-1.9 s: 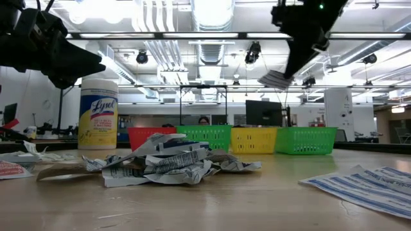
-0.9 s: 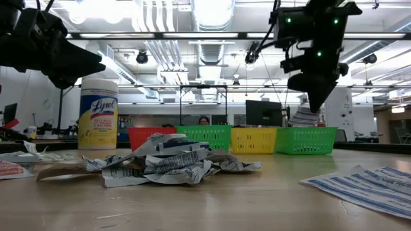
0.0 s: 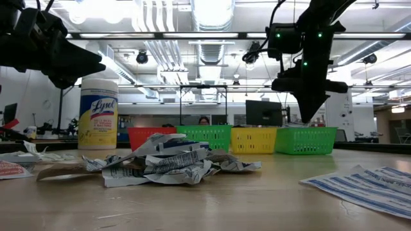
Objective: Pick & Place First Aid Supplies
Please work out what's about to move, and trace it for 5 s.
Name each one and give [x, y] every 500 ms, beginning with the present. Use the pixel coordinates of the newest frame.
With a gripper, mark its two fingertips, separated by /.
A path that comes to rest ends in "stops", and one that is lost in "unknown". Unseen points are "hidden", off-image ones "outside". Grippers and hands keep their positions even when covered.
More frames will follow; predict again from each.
robot's right gripper: [305, 124]/[305, 124] [306, 131]/[306, 131] [301, 132]/[302, 132] [299, 132]/[305, 132] [291, 122]/[296, 123] [271, 97]/[275, 98] [259, 78]/[263, 79] [268, 73]/[271, 75] [290, 57]/[291, 62] [326, 43]/[321, 54] [363, 91]/[348, 106]

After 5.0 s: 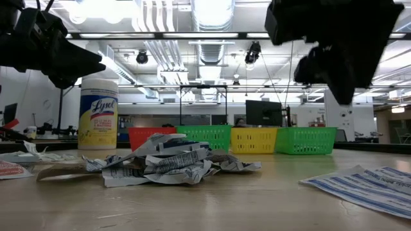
robot's right gripper: [363, 91]/[348, 106] [374, 115]/[357, 128] [369, 119]/[350, 130] [404, 148]/[377, 153] [392, 165]/[367, 167] [389, 203]/[368, 197] [377, 197]/[374, 196] [376, 171]/[376, 171] [354, 97]/[354, 97] outside outside

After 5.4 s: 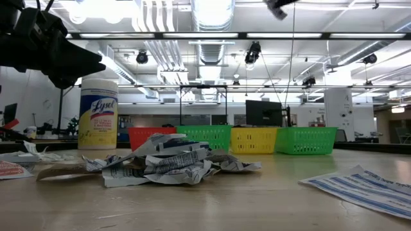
blue-printed paper scrap: [277, 6] [278, 35] [279, 64] [289, 85] [302, 112] [300, 124] hidden hidden hidden hidden hidden
robot's right gripper: [276, 6]/[276, 6] [274, 49]/[274, 49] [274, 65]/[274, 65] [283, 79]/[283, 79] [293, 108]/[293, 108] [292, 125]/[292, 125] [285, 130]/[285, 130] [288, 129]/[288, 129] [294, 131]/[292, 129] [288, 118]/[284, 116] [293, 91]/[290, 91]

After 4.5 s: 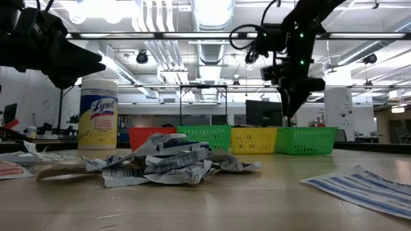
robot's right gripper: [288, 118]/[284, 116] [293, 91]/[290, 91] [313, 60]/[309, 64] [341, 25]/[335, 32] [360, 29]/[352, 35] outside outside outside outside outside outside

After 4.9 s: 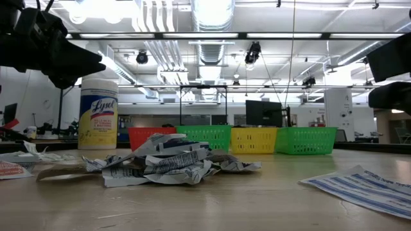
robot's right gripper: outside outside outside/[410, 161] outside outside outside outside outside outside outside outside

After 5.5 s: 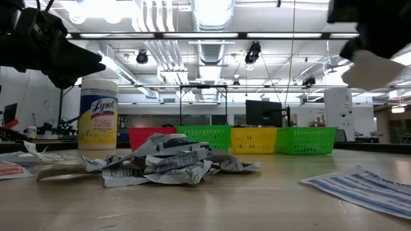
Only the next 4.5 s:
plain white paper scrap: [372, 71] [306, 81] [295, 94] hidden hidden hidden hidden hidden hidden hidden
robot's right gripper: [351, 86]/[351, 86] [290, 76]/[290, 76] [292, 97]/[292, 97] [290, 127]/[290, 127] [293, 137]/[293, 137] [293, 136]/[291, 134] [286, 101]/[283, 101] [298, 55]/[291, 60] [334, 48]/[321, 55] [337, 81]/[310, 91]

